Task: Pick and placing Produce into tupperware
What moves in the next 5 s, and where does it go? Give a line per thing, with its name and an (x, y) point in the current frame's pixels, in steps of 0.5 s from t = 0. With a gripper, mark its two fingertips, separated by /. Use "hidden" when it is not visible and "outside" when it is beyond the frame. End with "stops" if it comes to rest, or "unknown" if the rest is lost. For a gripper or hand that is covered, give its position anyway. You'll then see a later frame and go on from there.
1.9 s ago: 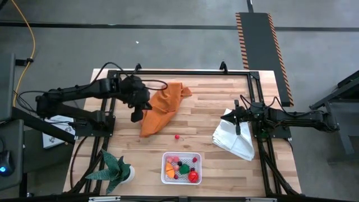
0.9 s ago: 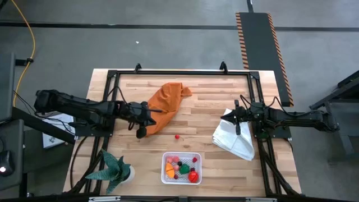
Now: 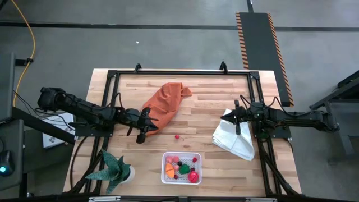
robot's left gripper: (158, 129)/(158, 129) (161, 132)/(161, 132) (161, 133)/(161, 133) (164, 133)/(163, 135) (165, 132)/(164, 137) (169, 133)/(168, 138) (171, 133)/(170, 139) (175, 135)/(173, 140) (176, 134)/(174, 140) (177, 133)/(176, 141) (179, 135)/(177, 142)

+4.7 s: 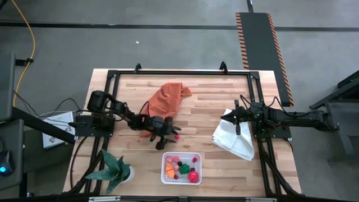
small red cherry: (177, 136) (177, 137) (177, 137) (177, 138) (177, 138) (177, 137) (176, 132) (172, 129) (167, 125) (165, 118) (163, 118)
robot's left gripper: (178, 135)/(176, 142) (179, 135)/(177, 142) (179, 136)/(177, 142) (178, 137)/(177, 141) (178, 137)/(177, 141) (179, 135)/(178, 139) (178, 130)/(177, 134) (175, 127)/(174, 131) (169, 123)/(168, 128) (167, 117)/(166, 122) (165, 114)/(164, 119)

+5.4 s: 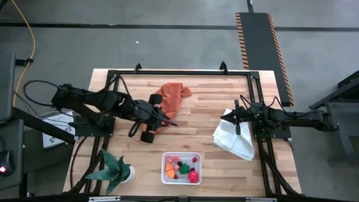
robot's left gripper: (169, 118)/(168, 124) (174, 131)/(172, 136) (176, 142)/(174, 146) (179, 150)/(178, 155) (184, 156)/(183, 160) (188, 159)/(186, 163) (190, 161)/(188, 165) (192, 159)/(191, 164) (193, 161)/(192, 165) stops

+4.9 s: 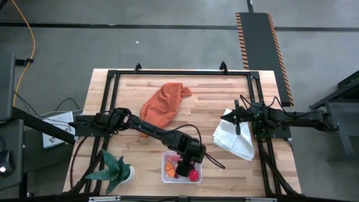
robot's left gripper: (193, 160)/(191, 167) (194, 159)/(190, 168) (196, 154)/(195, 158) (197, 140)/(197, 141) (174, 115)/(174, 115) (143, 95)/(143, 95) (135, 101)/(135, 101) (139, 112)/(139, 112) (133, 110)/(133, 110) (135, 121)/(135, 121) (138, 124)/(138, 124)

